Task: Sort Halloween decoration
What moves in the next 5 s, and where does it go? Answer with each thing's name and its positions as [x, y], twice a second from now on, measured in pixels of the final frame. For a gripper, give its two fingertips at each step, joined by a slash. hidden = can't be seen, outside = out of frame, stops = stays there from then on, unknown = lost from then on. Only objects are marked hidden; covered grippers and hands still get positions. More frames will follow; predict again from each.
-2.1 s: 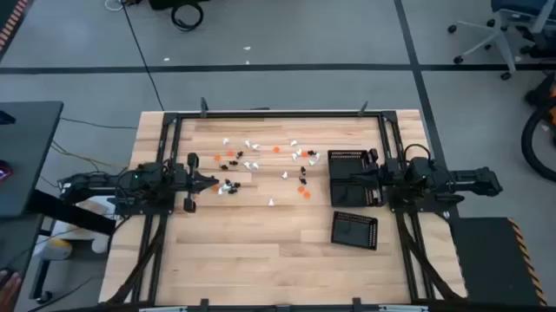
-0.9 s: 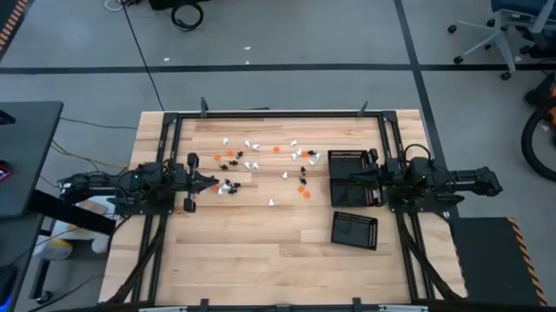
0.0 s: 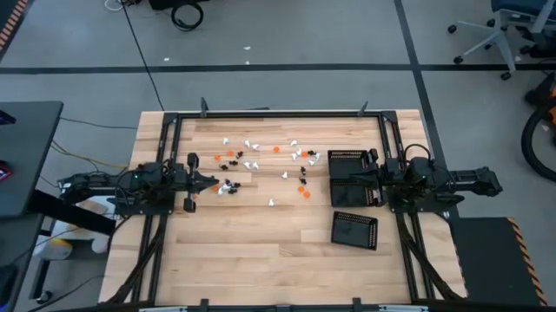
robot's left gripper: [219, 183]/[219, 183] [219, 183]/[219, 183] [217, 179]/[217, 179] [216, 179]/[216, 179] [216, 168]/[216, 168] [210, 152]/[210, 152] [213, 157]/[213, 157] [213, 158]/[213, 158] [209, 154]/[209, 154] [212, 152]/[212, 152] [219, 144]/[219, 144]
robot's right gripper: [350, 176]/[349, 174] [350, 176]/[349, 174] [350, 176]/[349, 174] [350, 176]/[349, 174] [354, 164]/[354, 162] [377, 136]/[377, 135] [373, 134]/[373, 133] [354, 150]/[354, 150] [345, 149]/[345, 148] [330, 143]/[330, 142] [300, 148]/[302, 145]

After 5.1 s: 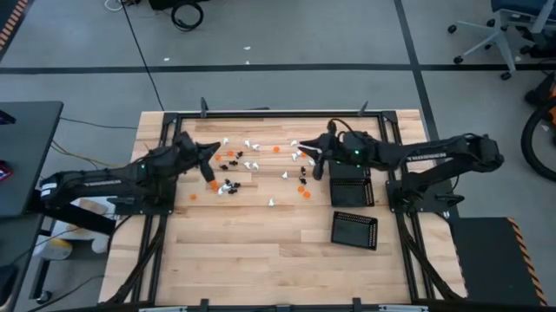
robot's left gripper: [221, 144]/[221, 144] [221, 134]/[226, 140] [235, 139]/[240, 146] [239, 143]/[243, 150] stops
robot's right gripper: [297, 147]/[298, 142] [291, 148]/[294, 140] [290, 170]/[292, 161] [305, 197]/[305, 189] [306, 199]/[306, 190] [307, 201]/[307, 191] [306, 200]/[307, 194] [307, 197]/[307, 192] [308, 197]/[309, 192] [323, 172]/[324, 167] [338, 167]/[340, 162]

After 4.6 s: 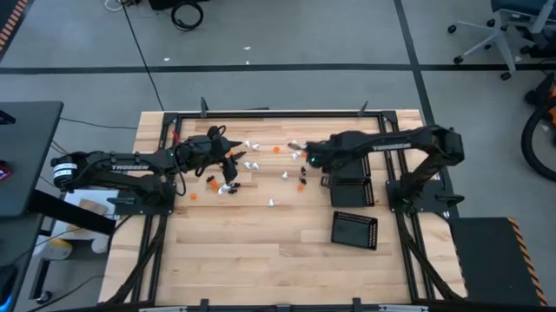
robot's right gripper: [329, 167]/[330, 162] [338, 168]/[340, 161] [314, 164]/[316, 154] [298, 190]/[297, 179] [300, 192]/[298, 183] [301, 193]/[300, 186] [301, 192]/[300, 187] [298, 186]/[297, 181] [323, 165]/[324, 160] [338, 166]/[340, 160] [332, 161]/[335, 154]

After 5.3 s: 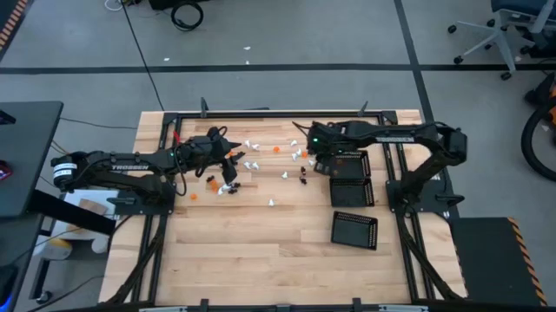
robot's right gripper: [316, 157]/[319, 149] [301, 156]/[302, 147] [303, 159]/[305, 150] [304, 158]/[304, 154] [305, 157]/[305, 155] [313, 162]/[313, 160] [317, 177]/[318, 170] [323, 174]/[323, 165] [324, 175]/[324, 166] [323, 173]/[323, 170] [318, 173]/[318, 168]

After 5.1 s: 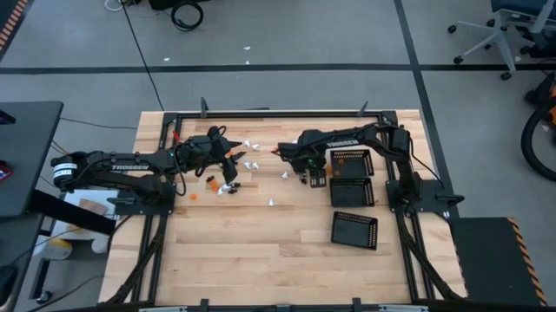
robot's right gripper: [320, 173]/[319, 165] [324, 172]/[324, 162] [329, 173]/[328, 164] [328, 172]/[328, 168] [322, 178]/[321, 173] [324, 178]/[324, 173] [326, 166]/[326, 161] [344, 165]/[346, 160] [338, 162]/[341, 155] [304, 164]/[306, 156] [277, 162]/[279, 152]

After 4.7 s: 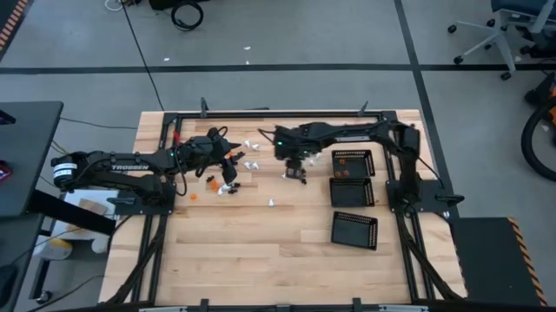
robot's left gripper: [241, 146]/[245, 154] [240, 154]/[244, 162] [240, 158]/[244, 165] stops
robot's right gripper: [287, 162]/[288, 154] [277, 172]/[278, 162] [281, 179]/[282, 169] [290, 181]/[290, 171] [284, 180]/[284, 170] [286, 184]/[286, 176] [285, 180]/[285, 175] [286, 180]/[286, 175] [285, 179]/[285, 176] [285, 177]/[285, 175] [284, 178]/[285, 171]

